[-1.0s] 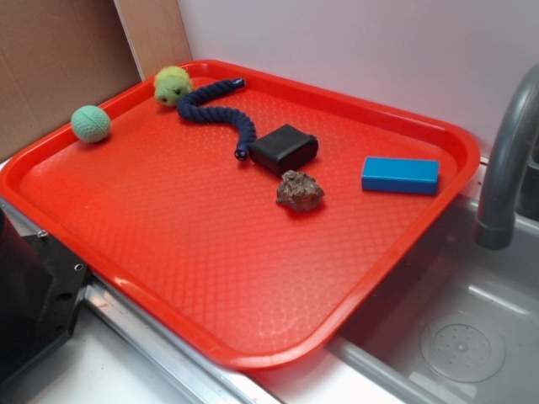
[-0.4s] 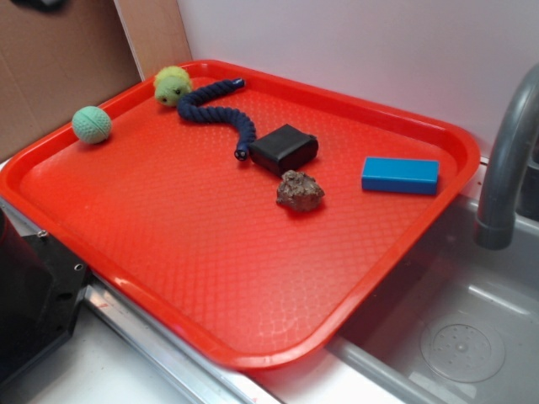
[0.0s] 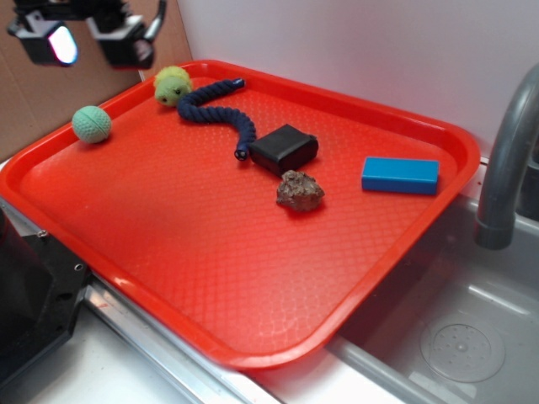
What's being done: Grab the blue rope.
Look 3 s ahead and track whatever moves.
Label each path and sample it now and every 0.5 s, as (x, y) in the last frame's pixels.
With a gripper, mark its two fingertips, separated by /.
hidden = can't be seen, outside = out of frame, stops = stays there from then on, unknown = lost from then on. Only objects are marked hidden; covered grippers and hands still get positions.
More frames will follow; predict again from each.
dark blue rope: (216, 114) (216, 114) (217, 114) (217, 114) (218, 113) (212, 114) (181, 118)
robot's right gripper: (77, 62)/(139, 63) (154, 77)/(213, 55) (194, 110)/(250, 93) (219, 130)/(271, 118) (235, 135)/(262, 129) (234, 138)/(255, 134) (202, 142)/(224, 142)

